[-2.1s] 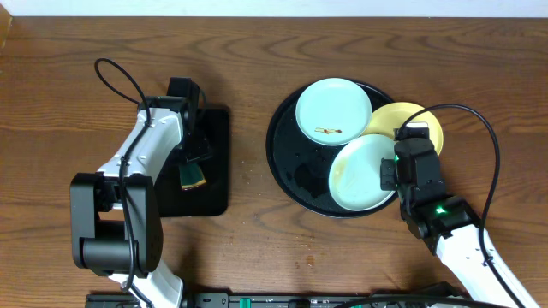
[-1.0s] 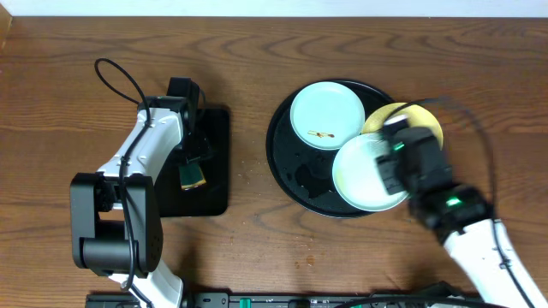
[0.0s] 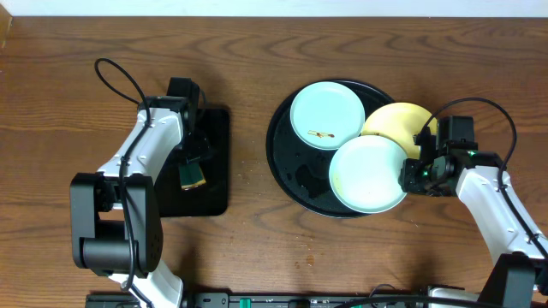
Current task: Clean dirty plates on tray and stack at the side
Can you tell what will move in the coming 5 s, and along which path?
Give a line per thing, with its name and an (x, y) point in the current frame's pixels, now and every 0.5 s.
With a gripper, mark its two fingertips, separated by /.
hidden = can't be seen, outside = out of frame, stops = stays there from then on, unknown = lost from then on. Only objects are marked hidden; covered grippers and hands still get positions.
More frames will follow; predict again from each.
pale green plate: (368, 174) (366, 171) (360, 159) (352, 143) (346, 146) (341, 152) (340, 142) (341, 125) (340, 127) (341, 130) (344, 111)
orange and green sponge: (191, 174) (191, 174) (191, 174) (191, 174) (191, 174) (191, 174) (191, 174) (191, 174) (191, 174) (191, 174) (188, 143)
robot's left gripper: (160, 167)/(195, 157) (160, 167)/(195, 157) (160, 167)/(195, 157) (160, 167)/(195, 157) (160, 167)/(195, 157) (160, 167)/(195, 157) (171, 173)/(206, 162) (188, 180)/(220, 172) (181, 171)/(214, 162) (171, 180)/(202, 171) (188, 159)/(190, 159)
robot's right gripper: (400, 180)/(412, 182) (403, 180)/(403, 180) (396, 131)/(396, 131) (380, 134)/(380, 134) (384, 129)/(384, 129) (365, 135)/(365, 135) (380, 133)/(380, 133) (382, 115)/(382, 115) (382, 118)/(382, 118) (382, 121)/(382, 121) (384, 101)/(384, 101)

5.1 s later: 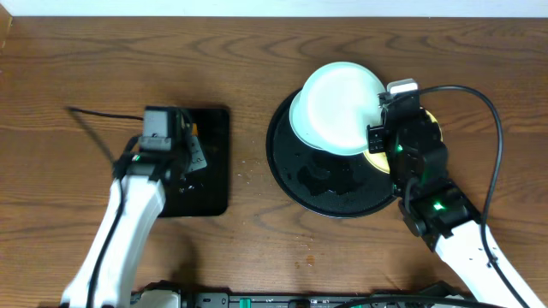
pale green plate: (344, 108) (346, 103) (345, 105) (337, 104) (332, 106) (330, 108) (332, 111) (336, 113) (340, 114) stops
orange and green sponge: (188, 139) (185, 120) (189, 110) (278, 100) (330, 106) (338, 104) (322, 94) (305, 89) (300, 93) (297, 98) (296, 101)
robot's left gripper: (186, 153)/(188, 152) (180, 135)/(182, 135) (193, 120)/(194, 120) (279, 109)/(281, 108) (332, 113)/(333, 113) (339, 110)/(341, 110) (317, 98)/(319, 98) (306, 94)/(308, 94) (298, 102)/(300, 102) (293, 104)/(295, 104) (294, 108)/(296, 108)
robot's right gripper: (386, 98)/(386, 98) (390, 88)/(390, 88) (389, 95)/(389, 95) (382, 98)/(382, 98) (376, 100)/(376, 100) (375, 101)/(375, 101) (376, 104)/(376, 104) (379, 106)/(379, 106) (382, 105)/(382, 105) stops

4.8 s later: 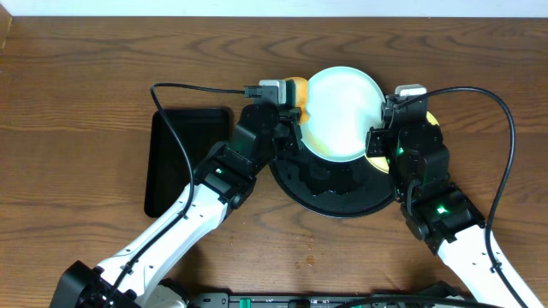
pale green plate: (342, 114) (342, 114) (342, 110) (344, 111) (345, 111) (346, 113) (346, 120) (341, 124) (355, 116) (401, 101) (447, 86)
orange and green sponge: (295, 100) (298, 104) (298, 106) (271, 121) (245, 136) (210, 149) (187, 160) (192, 168) stops
robot's left gripper: (293, 107)/(295, 107) (297, 111)/(299, 111) (295, 113)/(297, 113) (306, 118)/(307, 118) (281, 130)/(283, 129) (194, 165)/(196, 164) (185, 172)/(186, 171) (188, 176)/(189, 175) stops
robot's right gripper: (384, 105)/(384, 105) (384, 105)/(384, 105) (383, 102)/(383, 102) (383, 99)/(383, 99) (387, 99)/(387, 99) (387, 100)/(387, 100) (385, 104)/(385, 104) (360, 114)/(360, 114) (348, 114)/(348, 114) (360, 105)/(360, 105) (440, 70)/(440, 70)

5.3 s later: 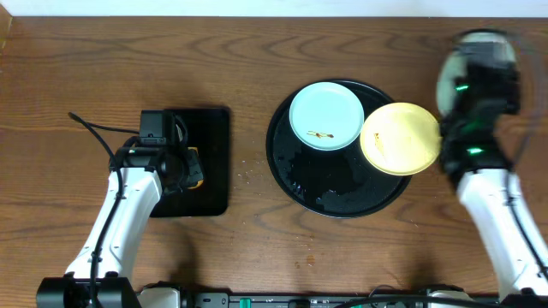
pale green plate: (474, 77) (483, 107) (491, 136) (493, 142) stops
light blue plate with brown stain: (326, 115) (326, 115) (326, 115) (326, 115) (323, 118) (321, 118) (309, 129) (308, 133) (308, 133) (310, 127) (321, 119)
yellow plate: (401, 138) (401, 138) (401, 138) (401, 138) (397, 140) (396, 152) (349, 167) (345, 169) stops
robot's right gripper: (515, 67)/(515, 67) outside (479, 110)/(503, 123) (434, 113)/(462, 115) (434, 132)/(438, 133) (434, 161)/(434, 161) (388, 170)/(388, 170) (383, 173)/(388, 174) (371, 149)/(371, 149) (319, 160)/(319, 160) (317, 156)/(317, 156)

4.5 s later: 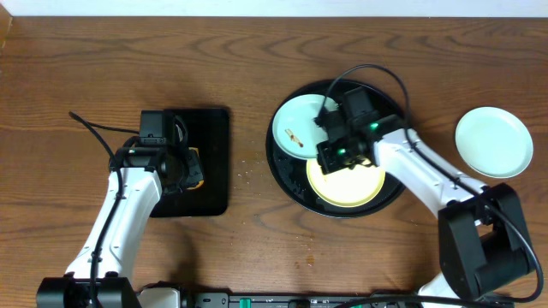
light blue plate with brown stain: (310, 127) (321, 119) (334, 112) stops
orange and green sponge: (192, 168) (192, 168) (192, 168) (200, 163) (205, 153) (221, 146) (271, 141) (307, 149) (317, 159) (323, 162) (328, 162)
robot's left gripper: (186, 176)/(191, 175) (186, 176)/(191, 174) (186, 176)/(191, 175) (190, 173)/(192, 173) (195, 161)/(197, 160) (204, 153)/(205, 153) (267, 130)/(269, 131) (295, 161)/(297, 161) (306, 163)/(308, 164) (311, 163)/(313, 164) (313, 166)/(314, 167)
robot's right gripper: (319, 160)/(319, 160) (317, 156)/(317, 156) (329, 138)/(332, 137) (381, 148)/(393, 148) (380, 160)/(393, 162) (374, 167)/(385, 168) (379, 167)/(379, 167) (375, 169)/(375, 169) stops

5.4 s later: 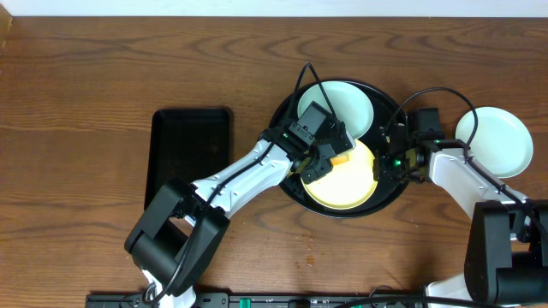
yellow plate: (339, 172) (339, 172) (339, 172) (339, 172) (339, 173) (339, 174) (339, 174) (340, 176) (364, 165) (361, 140) (353, 120)
orange and green sponge: (332, 158) (332, 161) (332, 162) (332, 162) (333, 177) (338, 163) (326, 108) (212, 142) (188, 158) (187, 163) (188, 164)
robot's left gripper: (319, 158)/(320, 160) (318, 160)/(318, 161) (317, 156)/(318, 158) (317, 156)/(318, 158) (316, 182)/(316, 184) (337, 186)/(337, 187) (310, 106)/(312, 108) (206, 146)/(208, 146) (181, 158)/(183, 158) (183, 163)/(185, 163) (184, 165)/(185, 165)
robot's right gripper: (375, 169)/(375, 169) (375, 169)/(375, 169) (375, 169)/(375, 169) (375, 169)/(375, 169) (375, 169)/(375, 169) (374, 169)/(376, 169) (369, 170)/(381, 171) (374, 174)/(374, 174) (406, 154)/(406, 154) (384, 116)/(384, 116) (376, 105)/(376, 105)

